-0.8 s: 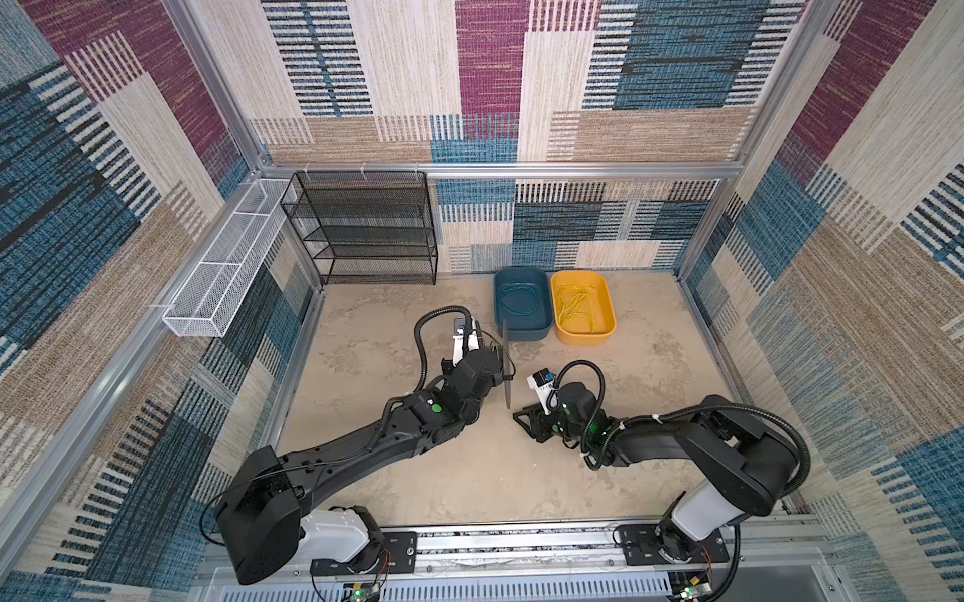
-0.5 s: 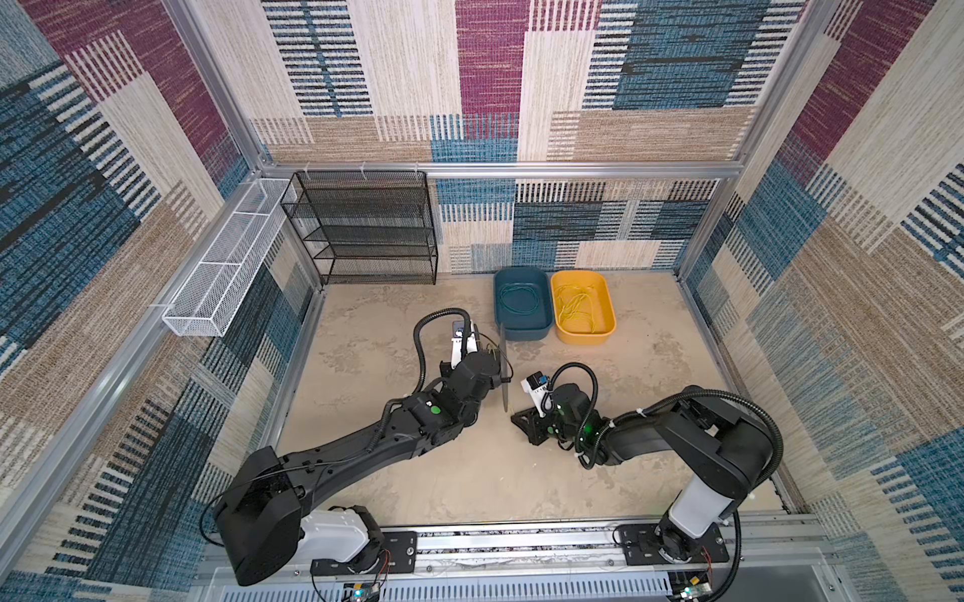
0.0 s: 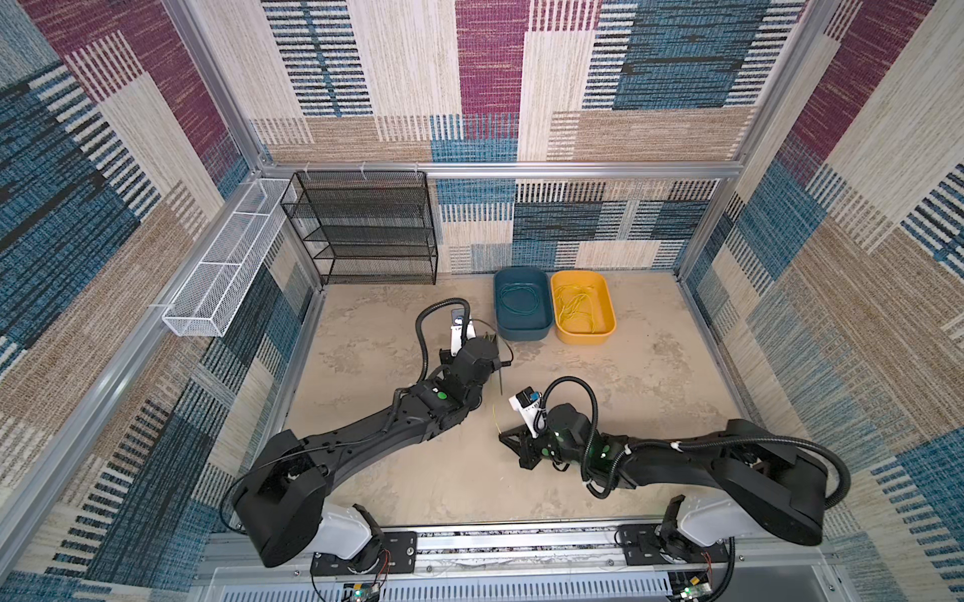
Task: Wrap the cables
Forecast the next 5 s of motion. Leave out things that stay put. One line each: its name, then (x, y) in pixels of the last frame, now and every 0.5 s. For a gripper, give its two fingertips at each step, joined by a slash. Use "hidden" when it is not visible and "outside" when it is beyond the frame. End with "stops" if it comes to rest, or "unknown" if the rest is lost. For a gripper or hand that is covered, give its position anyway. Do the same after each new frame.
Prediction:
gray cable spool: (487, 357) (494, 352) (498, 371) (501, 377) (498, 382) (491, 379) (490, 374) (490, 361) (493, 356) (503, 304) (497, 322)
thin yellow cable: (491, 373) (499, 363) (505, 366) (511, 367) (506, 373) (491, 372) (483, 362) (481, 352) (480, 344) (500, 310) (494, 328)
robot's left gripper: (467, 335)/(469, 334) (477, 333)/(479, 333) (486, 354)/(488, 355) (494, 363)/(495, 364) (489, 367)/(491, 369) (478, 354)/(480, 355) (473, 342)/(475, 343) (471, 328)/(473, 329) (473, 323)/(474, 323) (469, 277)/(470, 277) (464, 299)/(465, 299)
robot's right gripper: (500, 439)/(500, 438) (522, 399)/(523, 399) (523, 348)/(524, 348) (539, 337)/(539, 337) (536, 346)/(536, 345) (537, 344)/(538, 343) (536, 346)/(537, 345) (536, 347)/(536, 346) (541, 352)/(542, 351) (540, 375)/(540, 374) (548, 368)/(554, 367)

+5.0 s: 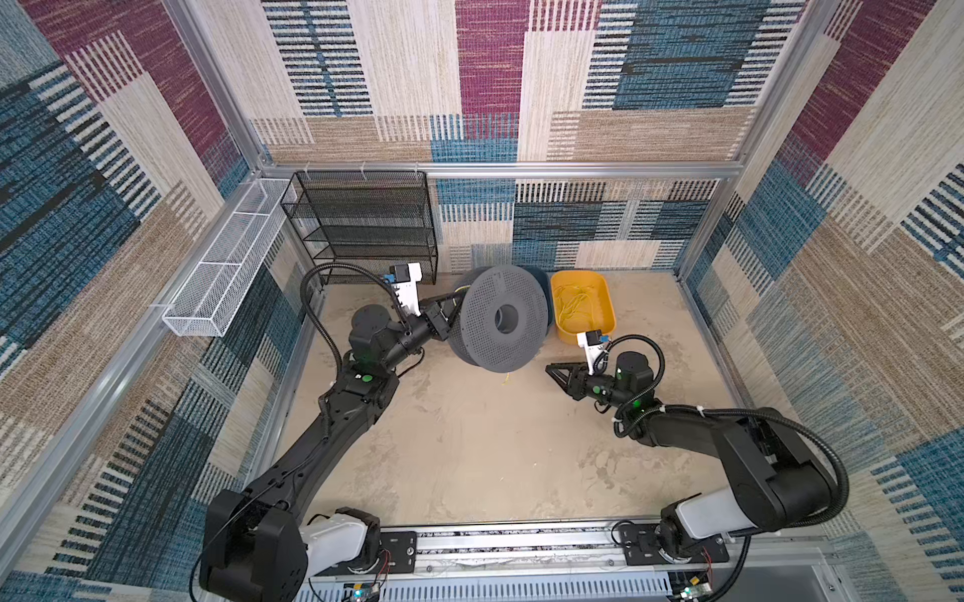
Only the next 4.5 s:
gray cable spool: (497, 318) (503, 384) (512, 385) (521, 386) stops
thin yellow cable: (494, 324) (500, 385) (510, 389) (521, 392) stops
robot's left gripper: (464, 294)/(466, 294) (477, 361)/(478, 360) (476, 371)/(479, 370) (456, 378)/(472, 372) (411, 358)/(449, 349) (394, 384)/(435, 389) (363, 381)/(401, 381) (369, 358)/(406, 360) stops
robot's right gripper: (547, 368)/(551, 367) (580, 357)/(597, 360) (593, 356)/(614, 361) (603, 347)/(626, 354) (612, 326)/(642, 330) (601, 360)/(642, 350) (614, 367)/(653, 363) (623, 348)/(662, 349) stops

